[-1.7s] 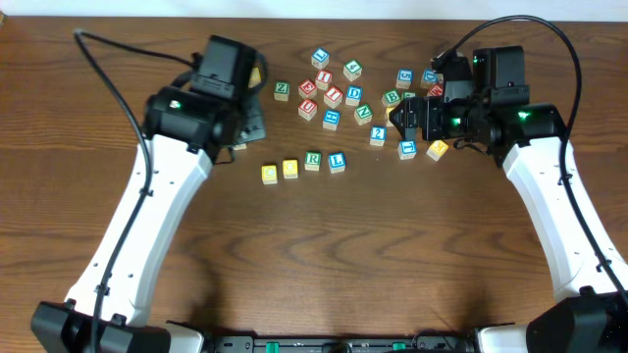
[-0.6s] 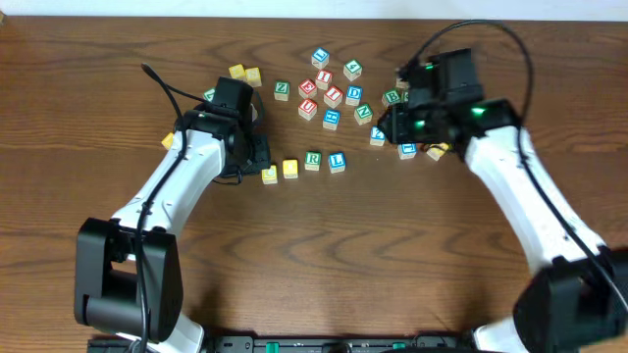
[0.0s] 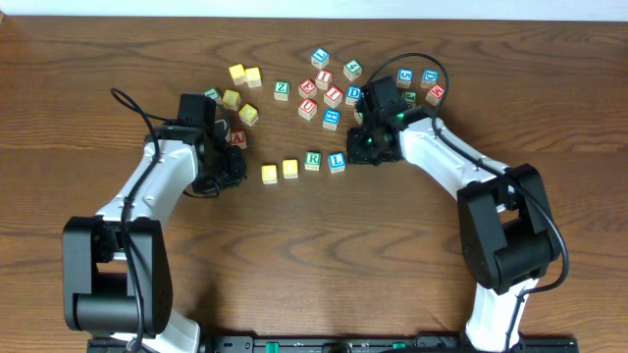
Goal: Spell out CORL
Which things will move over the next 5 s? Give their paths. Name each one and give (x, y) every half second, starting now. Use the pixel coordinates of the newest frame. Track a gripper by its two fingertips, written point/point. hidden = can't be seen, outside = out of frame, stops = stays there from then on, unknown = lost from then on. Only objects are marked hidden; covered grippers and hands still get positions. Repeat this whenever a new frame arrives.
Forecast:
yellow letter block: (269, 175) (269, 175) (272, 174) (281, 172) (289, 171) stops
robot's left gripper: (237, 179)/(239, 178) (244, 182)/(245, 182) (260, 176)/(261, 175) (275, 170)/(277, 169) (278, 167)/(279, 167) (278, 168)/(279, 168) (278, 168)/(279, 168) (277, 168)/(278, 168) (277, 168)/(279, 168) (267, 154)/(268, 154) (226, 123)/(227, 123)
robot's right gripper: (354, 154)/(354, 154) (349, 158)/(349, 158) (349, 159)/(349, 159) (346, 161)/(346, 161) (347, 163)/(347, 163) (344, 165)/(344, 165) (342, 159)/(342, 159) (337, 160)/(337, 160) (338, 166)/(338, 166) (342, 147)/(349, 147) (315, 133)/(315, 133)

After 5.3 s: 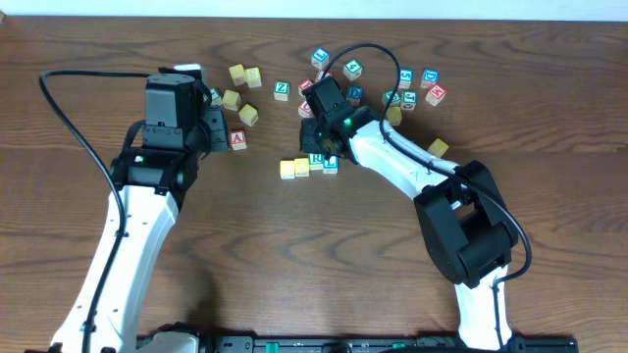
robot's left gripper: (205, 114)/(207, 114) (205, 117)/(207, 117) (206, 118)/(208, 118) (209, 123)/(211, 123) (246, 163)/(248, 162) (255, 165)/(257, 165) (276, 170)/(277, 169) (280, 165)/(281, 165) (281, 164)/(282, 164) (281, 162)/(282, 162) (223, 125)/(225, 125)
robot's right gripper: (313, 139)/(313, 139) (312, 147)/(312, 147) (312, 150)/(312, 150) (327, 134)/(327, 134) (347, 147)/(347, 147) (342, 155)/(342, 155) (340, 157)/(340, 157) (341, 158)/(341, 158) (342, 162)/(342, 162) (344, 161)/(344, 161) (376, 130)/(376, 130)

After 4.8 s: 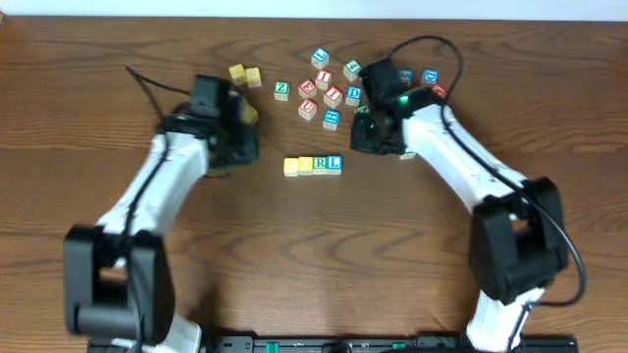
robot's left gripper: (252, 153)/(254, 153) (121, 114)/(174, 99) (117, 116)/(172, 100) (116, 117)/(172, 101) (117, 117)/(172, 100) (117, 117)/(172, 100) (117, 117)/(172, 100) (115, 121)/(171, 105) (144, 192)/(196, 185) (147, 205)/(201, 201) (140, 207)/(195, 201)
robot's right gripper: (364, 144)/(364, 144) (412, 108)/(464, 116) (436, 126)/(494, 133) (437, 108)/(497, 104) (445, 186)/(499, 178) (437, 203)/(487, 197) stops

